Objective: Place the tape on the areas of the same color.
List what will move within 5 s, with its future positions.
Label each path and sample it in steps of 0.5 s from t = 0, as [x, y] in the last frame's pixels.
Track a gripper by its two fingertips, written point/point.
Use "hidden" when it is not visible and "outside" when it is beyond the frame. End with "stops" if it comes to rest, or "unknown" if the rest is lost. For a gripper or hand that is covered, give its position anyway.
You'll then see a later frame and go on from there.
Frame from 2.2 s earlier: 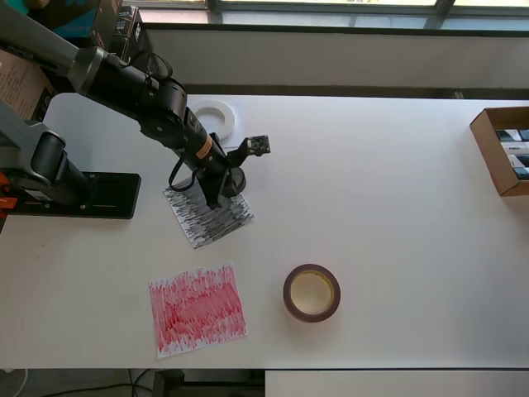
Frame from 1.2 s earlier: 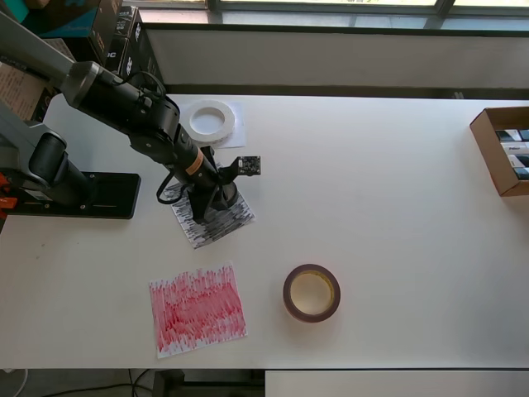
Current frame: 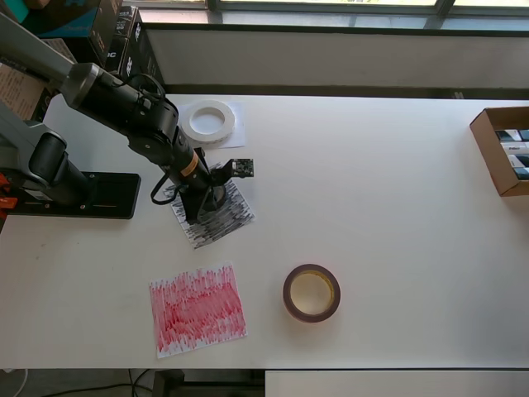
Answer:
robot's right gripper: [212, 201]/[212, 204] [212, 201]/[212, 204] [209, 200]/[209, 206] [211, 199]/[211, 206] [253, 192]/[253, 200] [285, 220]/[283, 229] [295, 261]/[292, 271] [308, 298]/[304, 309] [314, 317]/[310, 327] [312, 308]/[310, 318] [313, 309]/[310, 319]

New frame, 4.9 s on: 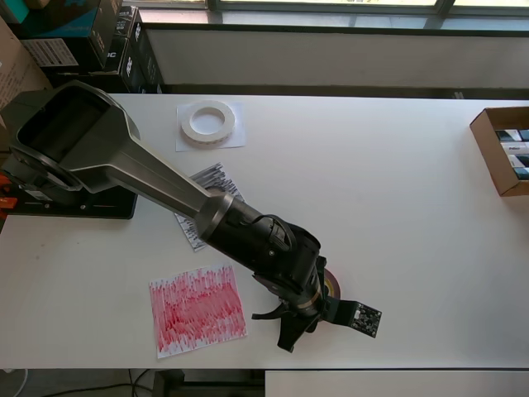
dark red tape roll: [312, 293] [312, 293] [312, 293] [312, 293] [311, 293] [309, 295] [309, 295] [315, 278] [315, 246] [281, 254] [234, 309]
robot's right gripper: [313, 309]/[310, 319] [311, 309]/[308, 319] [313, 302]/[311, 314] [308, 307]/[305, 319] [305, 312]/[303, 324] [302, 316]/[299, 328] [303, 314]/[302, 320] [309, 308]/[308, 313] [318, 251]/[317, 257] [273, 264]/[271, 271] [223, 335]/[219, 342]

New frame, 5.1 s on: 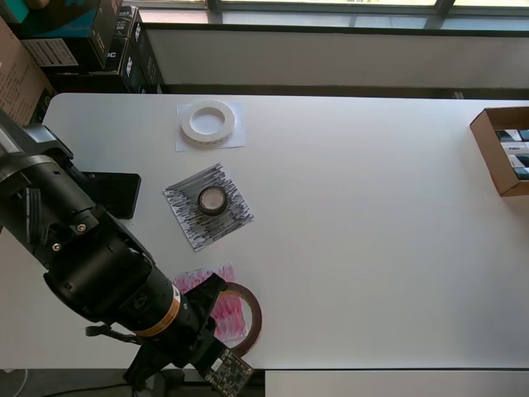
dark red tape roll: [225, 320] [187, 324] [182, 304] [185, 300] [186, 299] [185, 299] [185, 299] [185, 299] [192, 314] [195, 313] [198, 309]
robot's right gripper: [206, 344]/[202, 350] [162, 356]/[158, 361] [168, 323]/[164, 328] [171, 321]/[167, 326] [172, 320]/[168, 326] [172, 319]/[169, 325] [172, 319]/[169, 325] [172, 319]/[169, 325] [181, 336]/[177, 342] [186, 328]/[182, 333] [186, 328]/[182, 333]

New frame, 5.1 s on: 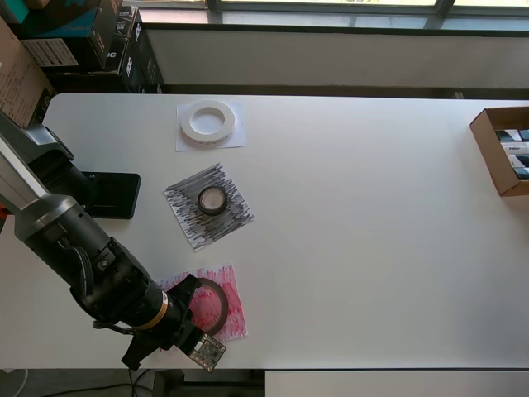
robot's right gripper: [186, 328]/[182, 333] [186, 328]/[182, 333] [187, 326]/[181, 336] [188, 325]/[180, 337] [192, 347]/[183, 361] [234, 295]/[228, 310] [275, 164]/[276, 176] [266, 76]/[271, 84] [256, 59]/[256, 60] [220, 58]/[220, 58] [183, 75]/[183, 75]

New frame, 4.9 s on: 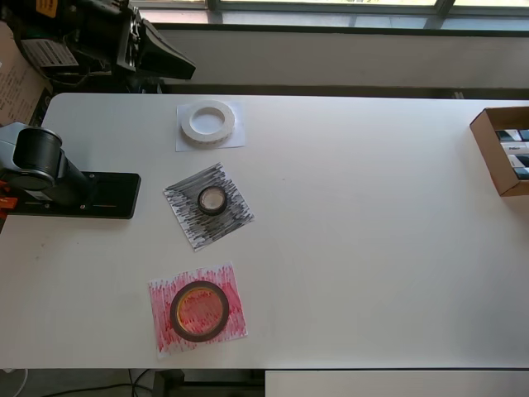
robot's right gripper: [189, 69]/[189, 69] [161, 85]/[161, 85] [138, 84]/[138, 84] [131, 97]/[131, 97] [125, 101]/[125, 101] [124, 120]/[124, 120] [124, 122]/[124, 122] [132, 130]/[132, 130] [137, 125]/[137, 125] stops

